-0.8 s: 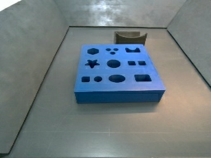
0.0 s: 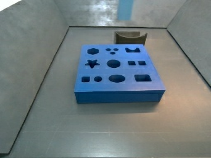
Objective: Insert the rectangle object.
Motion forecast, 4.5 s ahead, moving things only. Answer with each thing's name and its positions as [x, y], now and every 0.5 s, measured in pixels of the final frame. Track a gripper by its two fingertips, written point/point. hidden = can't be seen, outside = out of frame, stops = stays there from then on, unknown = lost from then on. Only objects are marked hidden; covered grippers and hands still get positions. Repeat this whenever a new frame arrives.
light blue rectangular block: [126, 5] [125, 3] [125, 2] [123, 5] [119, 9] [116, 13] [131, 26] [141, 40] [148, 54] [148, 59]
robot gripper: outside outside outside outside outside [104, 4]/[130, 6] [119, 23]/[143, 24] [130, 39]/[153, 40] [138, 54]/[159, 54] [139, 60]/[159, 59]

